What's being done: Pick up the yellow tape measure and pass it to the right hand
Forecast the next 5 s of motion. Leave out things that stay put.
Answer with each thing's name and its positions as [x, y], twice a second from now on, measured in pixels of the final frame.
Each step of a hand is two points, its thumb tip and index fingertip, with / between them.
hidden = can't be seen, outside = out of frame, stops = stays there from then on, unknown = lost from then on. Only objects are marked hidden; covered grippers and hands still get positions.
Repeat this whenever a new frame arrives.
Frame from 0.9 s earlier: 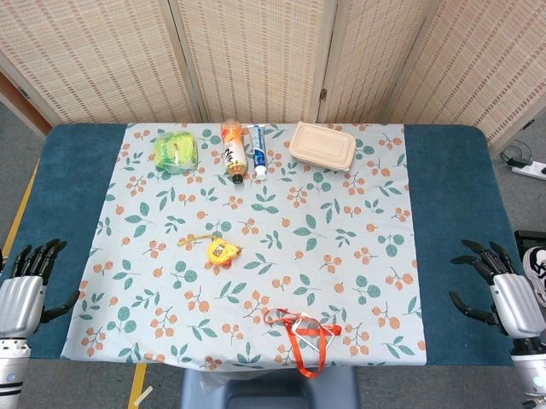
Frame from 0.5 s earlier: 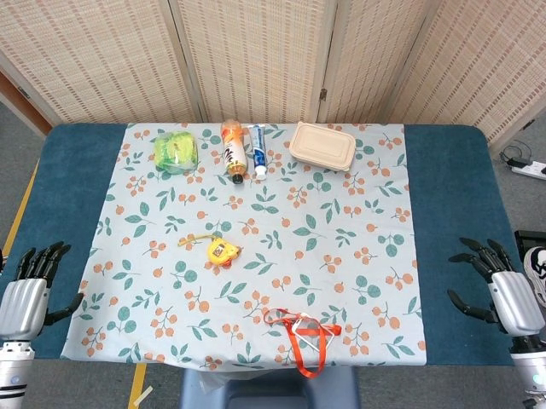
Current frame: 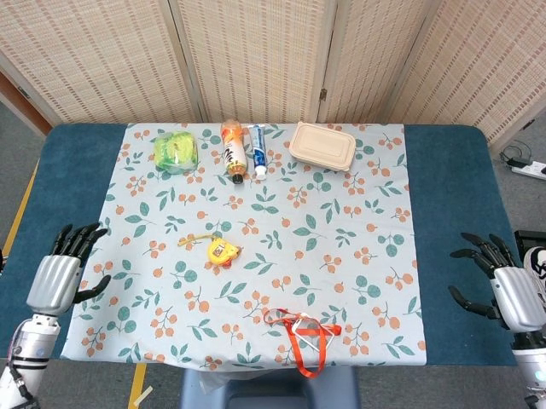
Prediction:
yellow tape measure: [222, 251] [222, 251] [222, 251] [222, 251] [222, 251] [225, 255] [245, 255] [264, 262] [271, 266] [277, 269] [277, 269]
left robot hand: [110, 276]/[108, 230] [183, 263]/[202, 222] [206, 268]/[229, 233] [217, 266]/[238, 237] [212, 262]/[229, 236] [216, 265]/[230, 240] [236, 269]/[248, 241] [256, 275]/[269, 246] [263, 279]/[275, 250] [270, 284]/[282, 253] [270, 283]/[282, 253]
right robot hand: [449, 286]/[450, 255] [452, 285]/[454, 254] [454, 288]/[456, 256] [453, 286]/[455, 256] [454, 286]/[456, 256] [452, 288]/[454, 256] [410, 280]/[408, 253] [338, 275]/[334, 256] [312, 273]/[309, 256] [296, 273]/[293, 259] [299, 276]/[298, 264]

